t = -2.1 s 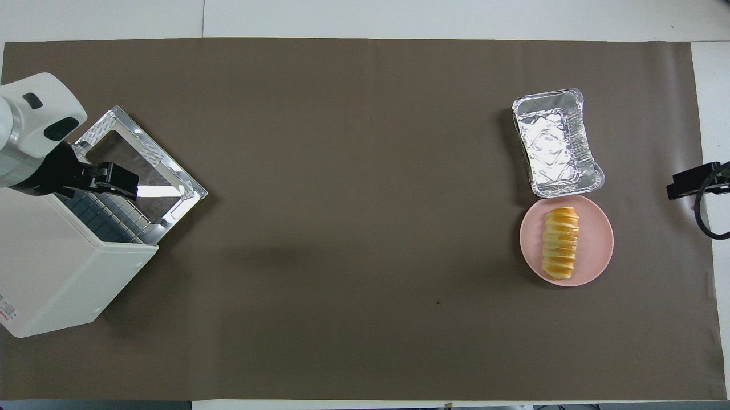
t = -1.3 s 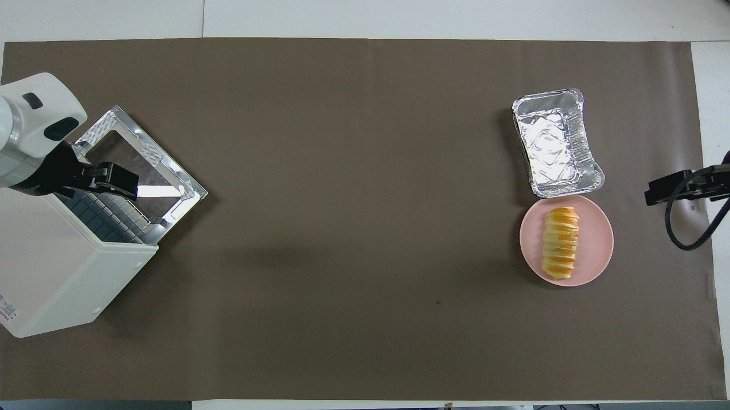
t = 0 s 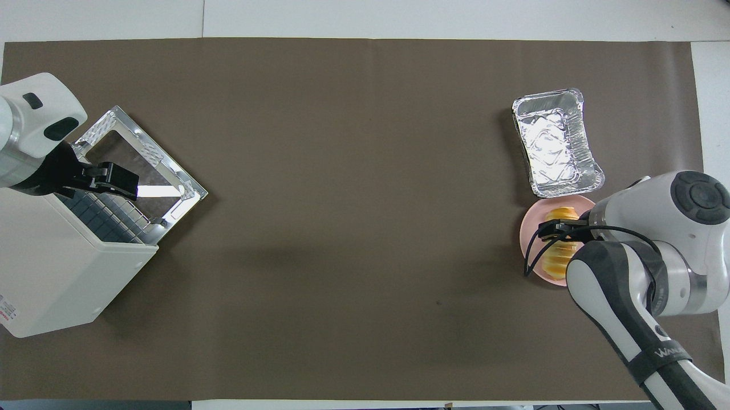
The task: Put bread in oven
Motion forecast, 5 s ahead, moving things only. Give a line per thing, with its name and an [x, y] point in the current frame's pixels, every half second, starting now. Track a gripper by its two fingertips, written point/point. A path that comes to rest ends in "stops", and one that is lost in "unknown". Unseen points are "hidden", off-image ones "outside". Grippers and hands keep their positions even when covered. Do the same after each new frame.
ridged yellow bread roll: [560, 243] [560, 243] [560, 243] [568, 238] [582, 231] [597, 197] [579, 142] [557, 146] [552, 153] stops
robot's right gripper: [586, 242]/[544, 235] [581, 249]/[541, 238] [568, 251]/[545, 245] [569, 252]/[552, 247] [591, 234]/[571, 229] [607, 185]/[583, 182] [588, 150]/[566, 148] [566, 152]/[545, 152] [577, 157]/[538, 156] [609, 131]/[568, 135] [608, 136]/[569, 139]

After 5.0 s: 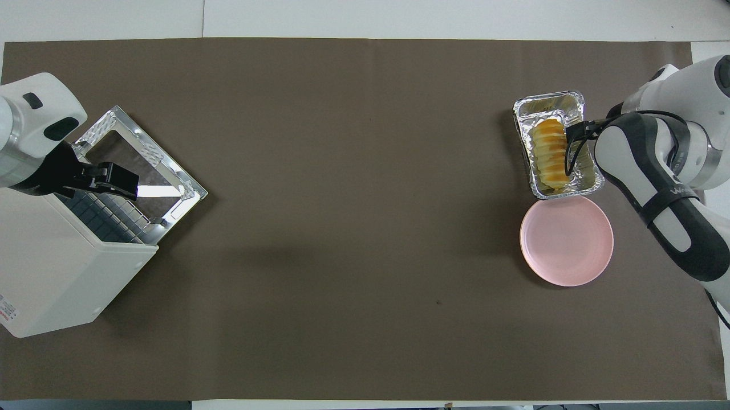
ridged yellow bread roll: [551, 154] [551, 154] [556, 153] [502, 144] [435, 143] [385, 150] [357, 156] [359, 162] stops
aluminium foil tray: [558, 146] [558, 146] [562, 145] [504, 136] [435, 135] [383, 142] [355, 150] [356, 157] stops
robot's left gripper: [130, 193]/[71, 191] [130, 193]/[71, 191] [130, 193]/[71, 191] [130, 193]/[71, 191] [131, 193]/[71, 191] [130, 193]/[70, 191] [130, 192]/[70, 191] [130, 175]/[70, 174] [130, 175]/[71, 174] [136, 175]/[77, 174] [175, 171]/[119, 177]
robot's right gripper: [608, 136]/[569, 139] [590, 143]/[573, 144] [578, 145]/[578, 145] [535, 130]/[534, 130] [446, 137]/[445, 137] [380, 153]/[379, 153] [382, 151]/[382, 151] [389, 159]/[372, 158] [442, 153]/[402, 152] [585, 151]/[534, 149] [712, 158]/[652, 153]

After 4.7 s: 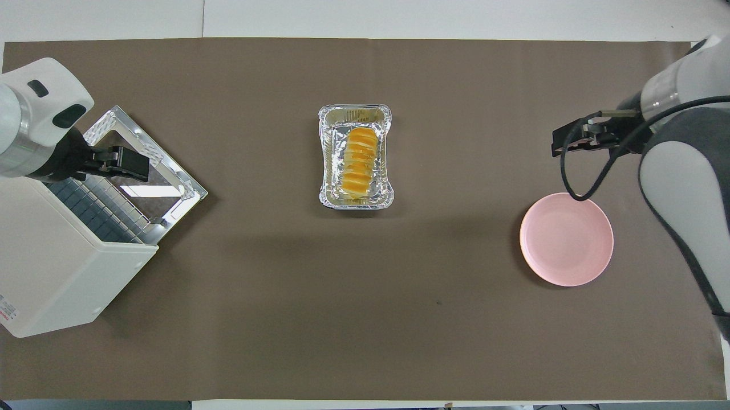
ridged yellow bread roll: [359, 162] [359, 162] [359, 162] [359, 162] [359, 162] [359, 162] [367, 160] [352, 154] [280, 128] [172, 145] [137, 156]
aluminium foil tray: [356, 157] [356, 157] [356, 157] [356, 157] [356, 157] [356, 157] [362, 157] [346, 150] [274, 125] [165, 137] [130, 148]
robot's left gripper: [152, 175]/[94, 176] [226, 163]/[173, 172] [382, 145]/[341, 160] [411, 155]/[371, 169] [410, 156]/[372, 170] [408, 165]/[374, 175] [402, 178]/[394, 181] [385, 175]/[383, 176] [305, 144]/[302, 146] [211, 138]/[209, 140] [173, 149]/[171, 151]
robot's right gripper: [645, 152]/[590, 150] [724, 161]/[659, 158] [701, 184]/[640, 182] [706, 191]/[645, 189] [705, 190]/[644, 189] [705, 191]/[644, 189] [714, 192]/[651, 190] stops

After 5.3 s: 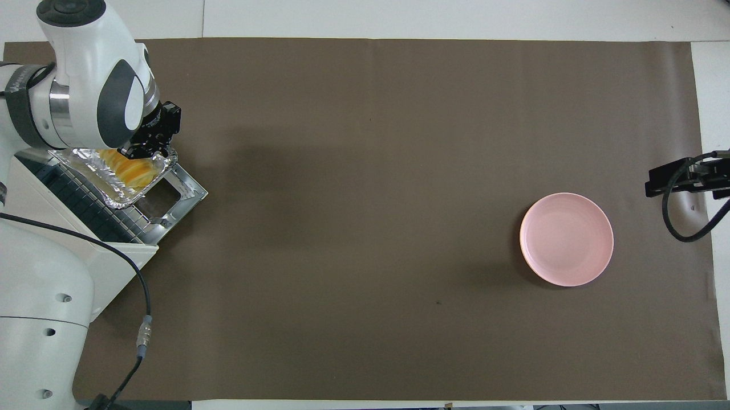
ridged yellow bread roll: [121, 162] [99, 164] [82, 170] [89, 173] [93, 182] [85, 194] stops
aluminium foil tray: [114, 155] [91, 157] [74, 165] [84, 169] [87, 175] [79, 182] stops
robot's left gripper: [166, 151]/[164, 152] [141, 152]/[139, 154] [123, 161]/[121, 163] [136, 164]/[134, 166] [130, 174]/[128, 176] [128, 187]/[126, 189] [123, 188]/[121, 190] [116, 190]/[114, 192] [119, 186]/[109, 196] [129, 167]/[93, 200] [140, 156]/[102, 187]

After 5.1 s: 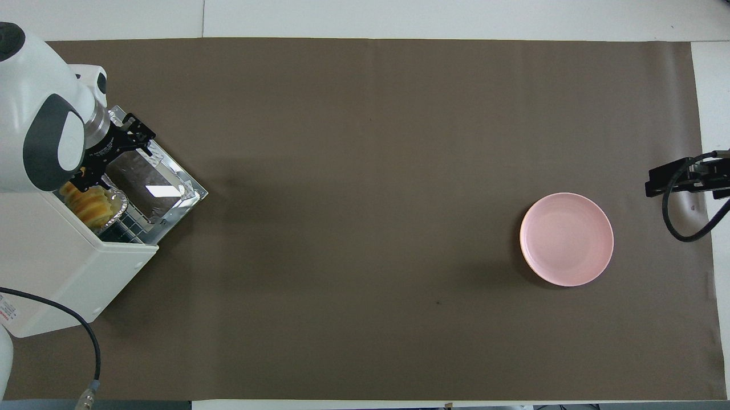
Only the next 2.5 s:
robot's left gripper: [146, 151]/[106, 182] [147, 141]/[99, 171] [114, 172]/[49, 193] [96, 199]/[30, 207] [96, 207]/[30, 210] [97, 198]/[32, 198]

